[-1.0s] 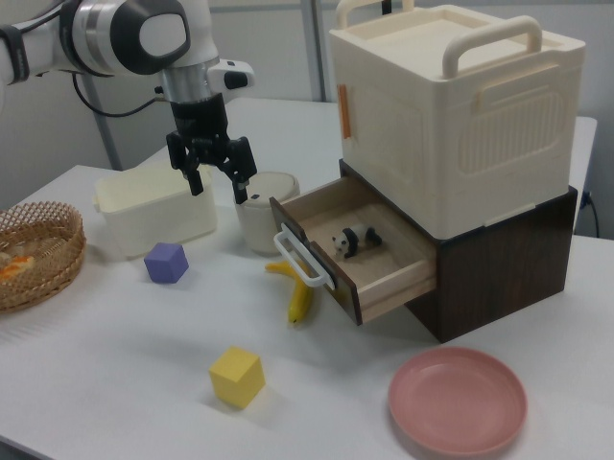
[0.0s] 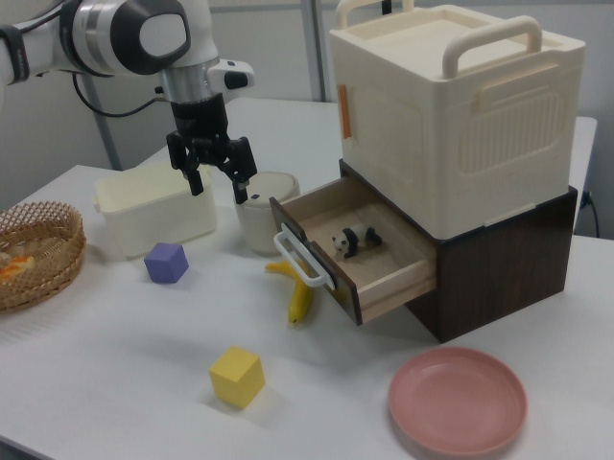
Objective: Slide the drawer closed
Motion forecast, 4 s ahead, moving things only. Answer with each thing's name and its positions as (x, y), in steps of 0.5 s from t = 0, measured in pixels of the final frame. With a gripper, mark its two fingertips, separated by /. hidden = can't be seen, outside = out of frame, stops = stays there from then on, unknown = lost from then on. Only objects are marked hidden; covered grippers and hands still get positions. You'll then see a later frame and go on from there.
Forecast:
wooden drawer with white handle: (352, 246) (352, 246) (352, 246) (352, 246) (352, 246) (352, 246) (379, 236) (408, 226) (425, 218)
black robot gripper: (197, 193)/(241, 201) (195, 196)/(236, 205) (193, 199)/(232, 209) (214, 217)/(243, 230) (237, 236)/(256, 252) (260, 255)/(269, 275) (291, 242)/(302, 260) (323, 228)/(336, 244) (342, 219)/(355, 235)

